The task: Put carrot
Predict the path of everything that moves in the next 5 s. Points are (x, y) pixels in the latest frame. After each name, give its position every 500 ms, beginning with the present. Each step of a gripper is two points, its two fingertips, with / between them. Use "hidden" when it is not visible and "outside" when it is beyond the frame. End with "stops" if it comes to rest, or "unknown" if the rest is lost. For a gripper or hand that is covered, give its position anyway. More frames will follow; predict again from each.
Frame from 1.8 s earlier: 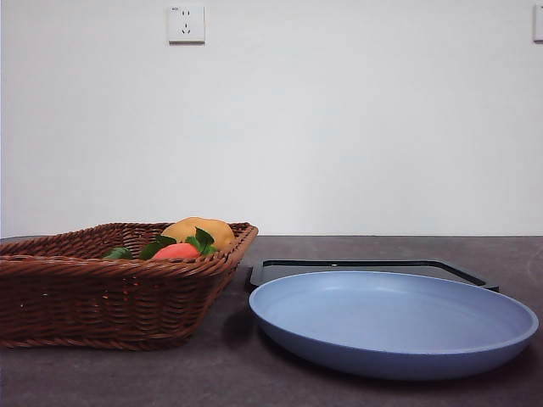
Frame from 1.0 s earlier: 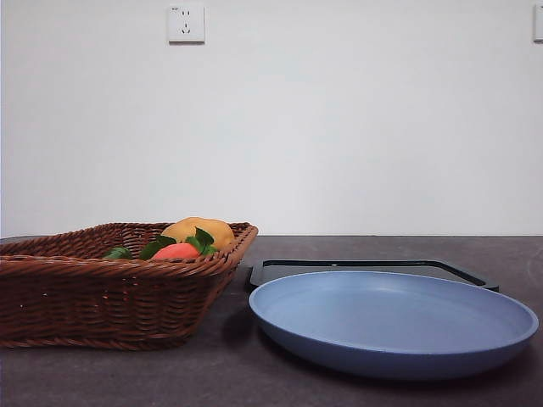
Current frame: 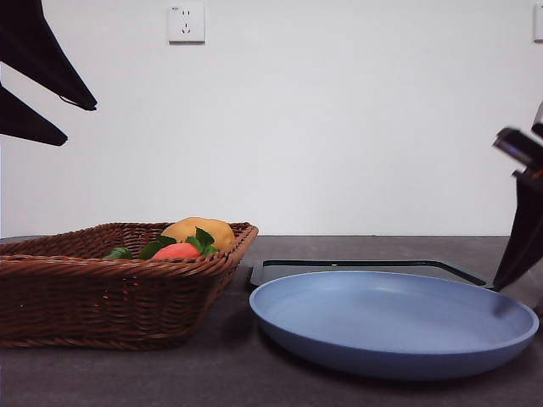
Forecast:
blue plate: (393, 323) (399, 319) (413, 258) (413, 253) (413, 253) (413, 253) (410, 258) (404, 266) (390, 250) (365, 253) (361, 264)
carrot with green leaves: (168, 263) (168, 263) (168, 263) (168, 263) (165, 258) (214, 172) (316, 129) (393, 223) (411, 231) (382, 242) (381, 252)
left gripper: (95, 107)/(65, 141) (101, 102)/(65, 143) (164, 166)/(120, 184) (182, 256)/(143, 261) (174, 268)/(145, 268) (225, 174)/(196, 179) (341, 124)/(299, 133) (392, 161)/(344, 176) (395, 115)/(350, 144) outside outside
right gripper: (495, 289)/(536, 312) (501, 318)/(521, 331) (525, 257)/(539, 273) (524, 253)/(539, 269) (524, 253)/(539, 269) (524, 253)/(539, 269) (522, 255)/(537, 271) (517, 259)/(532, 275) (484, 243)/(496, 252) (435, 247)/(443, 250) (430, 224)/(459, 235)

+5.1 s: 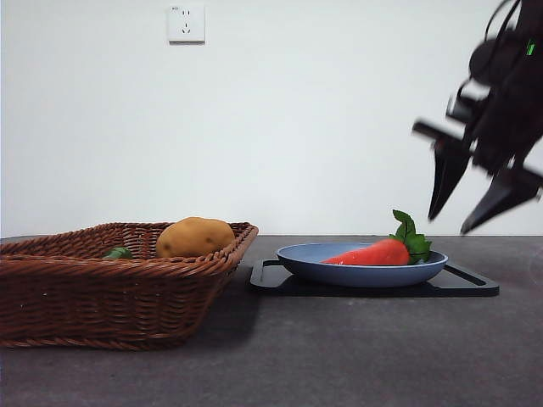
left gripper: outside outside outside (13, 77)/(9, 82) (3, 64)/(0, 70) outside outside outside outside outside outside
right gripper: (430, 220)/(462, 232) (441, 105)/(446, 105) (454, 107)/(459, 110) (464, 107)/(469, 114) (463, 103)/(467, 110) (463, 103)/(467, 110) (463, 103)/(467, 110) (514, 63)/(518, 69) outside outside outside

